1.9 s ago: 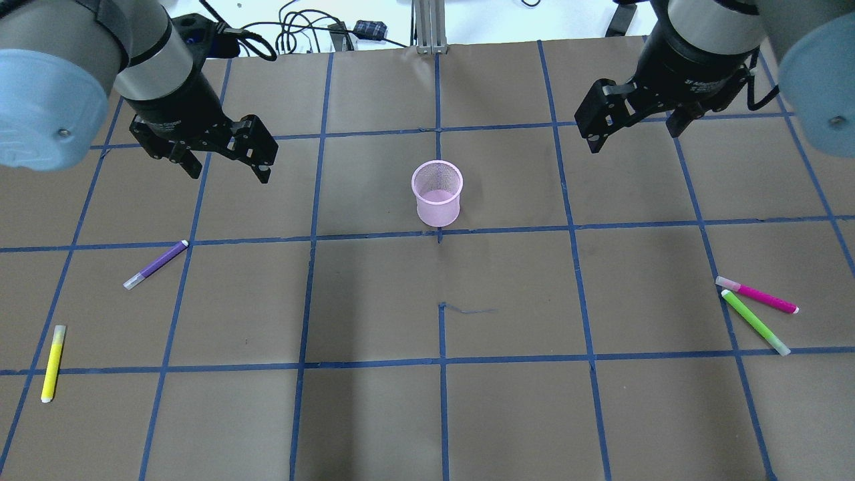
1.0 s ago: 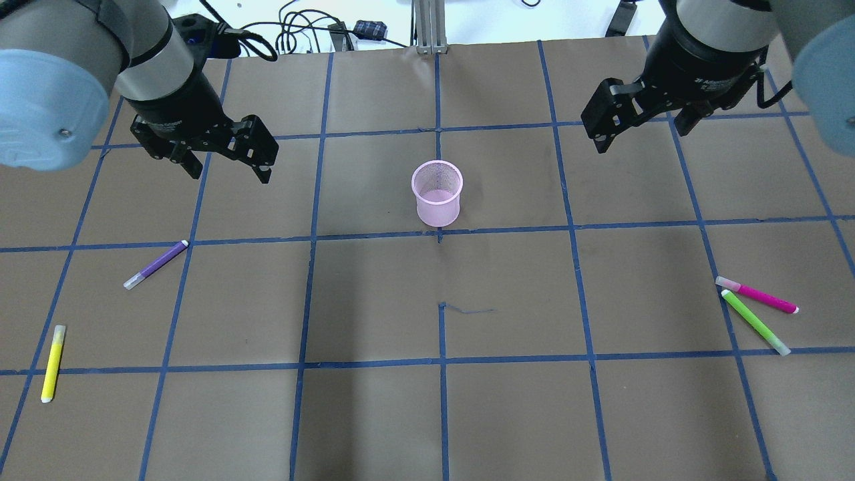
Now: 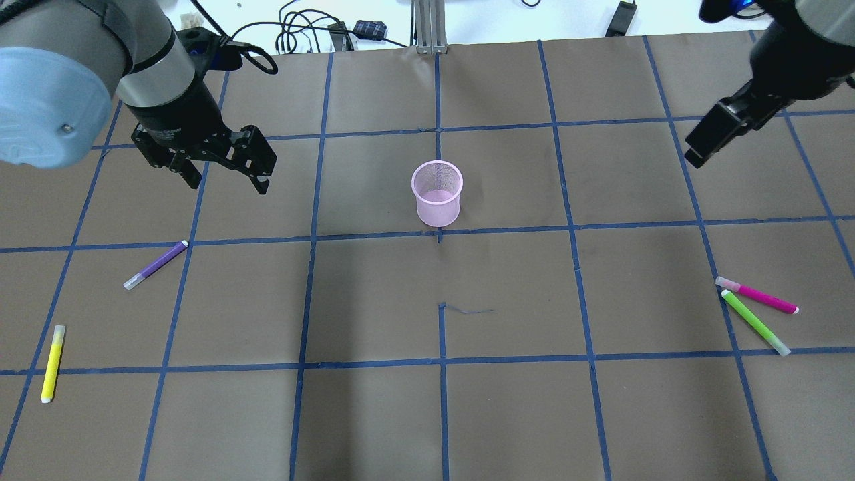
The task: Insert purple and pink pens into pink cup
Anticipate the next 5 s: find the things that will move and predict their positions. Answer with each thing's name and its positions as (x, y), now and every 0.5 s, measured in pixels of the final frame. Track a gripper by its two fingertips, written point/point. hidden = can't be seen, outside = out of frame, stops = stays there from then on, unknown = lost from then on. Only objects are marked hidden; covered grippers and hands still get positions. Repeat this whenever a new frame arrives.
purple pen: (156, 265) (156, 265) (156, 265) (156, 265) (156, 265) (156, 265) (156, 265) (155, 264) (148, 255) (147, 242) (154, 231)
pink pen: (757, 295) (757, 295) (757, 295) (757, 295) (757, 295) (757, 295) (757, 295) (757, 287) (758, 250) (711, 201) (615, 157)
robot's left gripper: (201, 185)/(263, 190) (156, 225)/(199, 243) (148, 223)/(174, 252) (154, 225)/(176, 254) (157, 230)/(178, 258) (162, 233)/(181, 259) (170, 244)/(178, 255) (176, 248)/(180, 254) (170, 240)/(174, 246) (163, 219)/(167, 225) (170, 206)/(174, 212)
robot's right gripper: (691, 159)/(748, 125) (847, 202)/outside (833, 267)/(839, 218) (776, 277)/(785, 233) (785, 282)/(787, 241) (782, 305)/(777, 261) (773, 310)/(769, 271) (772, 295)/(770, 278) (786, 271)/(785, 262) (764, 181)/(762, 172) (644, 133)/(642, 124)

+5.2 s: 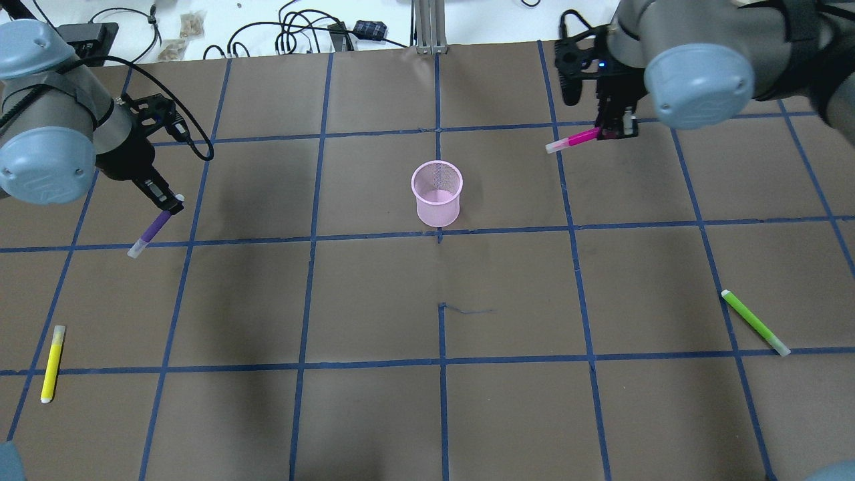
purple pen: (156, 226) (178, 220) (195, 213) (207, 202) (231, 191) (280, 166) (350, 151) (425, 139) (445, 160) (429, 176) (440, 181)
pink pen: (577, 139) (473, 156) (450, 178) (445, 186) stops
robot's left gripper: (177, 204)/(181, 210) (192, 197)/(197, 202) (206, 189)/(211, 194) (217, 178)/(222, 183) (237, 166)/(242, 170) (306, 128)/(313, 132) (404, 95)/(412, 101) (438, 109)/(445, 115) (455, 136)/(462, 142) (449, 131)/(468, 148) (387, 113)/(426, 139)
robot's right gripper: (584, 137)/(583, 128) (492, 157)/(492, 147) (475, 175)/(474, 166) (473, 179)/(472, 167) (483, 175)/(481, 128) (584, 133)/(592, 78) (652, 127)/(690, 72) (616, 129)/(688, 105) (592, 130)/(667, 114) (583, 119)/(657, 105) (582, 103)/(654, 93)

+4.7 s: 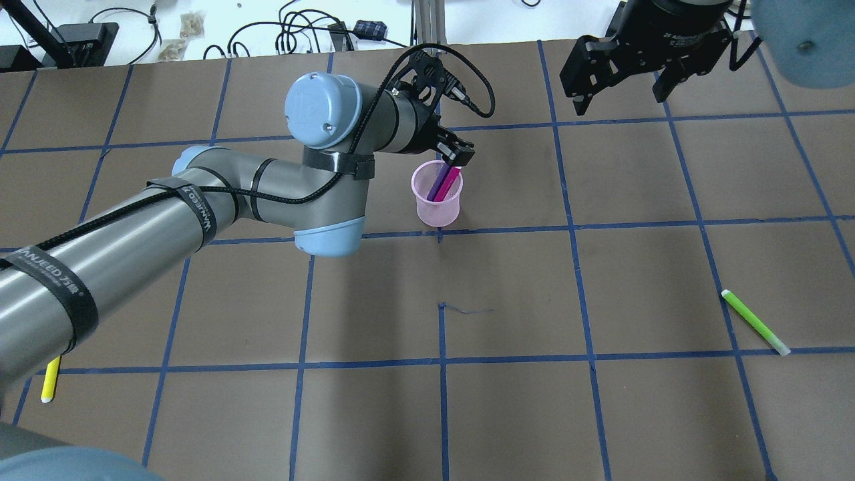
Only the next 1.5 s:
robot's left gripper: (440, 124)/(466, 146) (354, 118)/(395, 141) (234, 148)/(287, 166) (192, 158)/(257, 164)

